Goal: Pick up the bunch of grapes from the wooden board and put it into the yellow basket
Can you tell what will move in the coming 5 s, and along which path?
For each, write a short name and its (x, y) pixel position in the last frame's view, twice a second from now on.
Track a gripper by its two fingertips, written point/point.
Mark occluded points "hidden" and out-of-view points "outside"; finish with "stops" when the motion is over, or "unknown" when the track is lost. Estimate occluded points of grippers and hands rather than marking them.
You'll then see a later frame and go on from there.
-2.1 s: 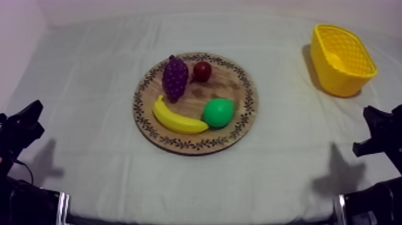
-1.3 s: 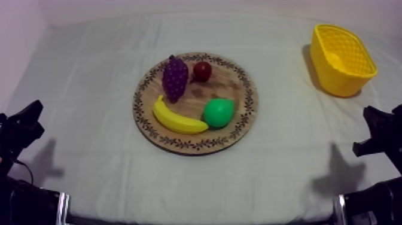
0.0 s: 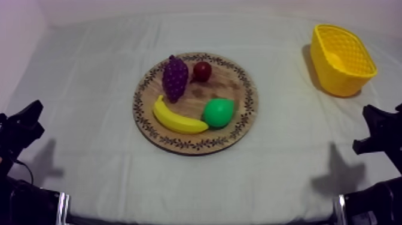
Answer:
robot's right gripper: (369, 114)/(370, 114) (374, 100)/(374, 100) (384, 45)/(385, 45) outside outside outside (189, 3)/(190, 3) (175, 12)/(181, 9) (153, 27)/(199, 11) (155, 40)/(202, 25) (158, 61)/(199, 47)

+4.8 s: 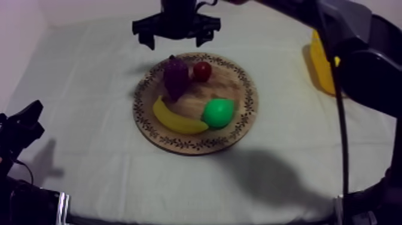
purple bunch of grapes: (175, 79) (175, 79) (175, 79) (178, 75) (188, 58) (214, 24) (271, 1) (320, 1) (351, 11) (346, 42) (342, 63)
robot's right gripper: (157, 51)/(200, 36) (157, 71)/(196, 58) (160, 81)/(196, 68) (169, 80)/(193, 71) (173, 64)/(199, 54) (202, 25)/(231, 16) outside outside (349, 11)/(372, 12) (344, 48)/(368, 49) (336, 41)/(365, 43)

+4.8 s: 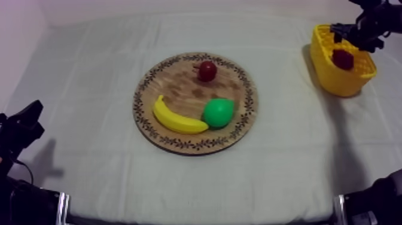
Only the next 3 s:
purple bunch of grapes: (342, 60) (340, 67) (339, 72) stops
robot's right gripper: (337, 47)/(365, 48) (346, 33)/(374, 36) (368, 29)/(393, 33) (378, 52)/(399, 55) (363, 97)/(375, 93) (372, 110)/(373, 110) (372, 115)/(373, 115)

